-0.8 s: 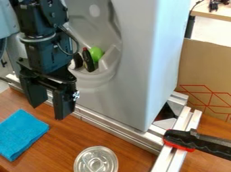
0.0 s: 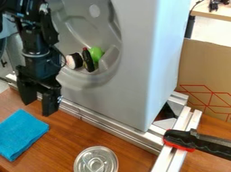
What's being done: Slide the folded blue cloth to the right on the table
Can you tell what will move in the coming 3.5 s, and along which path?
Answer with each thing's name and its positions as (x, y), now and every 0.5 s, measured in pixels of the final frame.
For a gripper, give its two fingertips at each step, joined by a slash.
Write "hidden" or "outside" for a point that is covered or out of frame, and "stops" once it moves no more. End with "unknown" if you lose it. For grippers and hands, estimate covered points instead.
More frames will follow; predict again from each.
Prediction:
folded blue cloth: (17, 134) (17, 134) (17, 134) (17, 134) (17, 134) (31, 128) (36, 127) (39, 127)
black robot gripper: (30, 102)/(49, 114) (15, 113)/(31, 125) (0, 123)/(14, 136) (0, 133)/(12, 146) (0, 137)/(11, 150) (11, 133)/(26, 143) (11, 122)/(29, 132) (8, 111)/(29, 122)

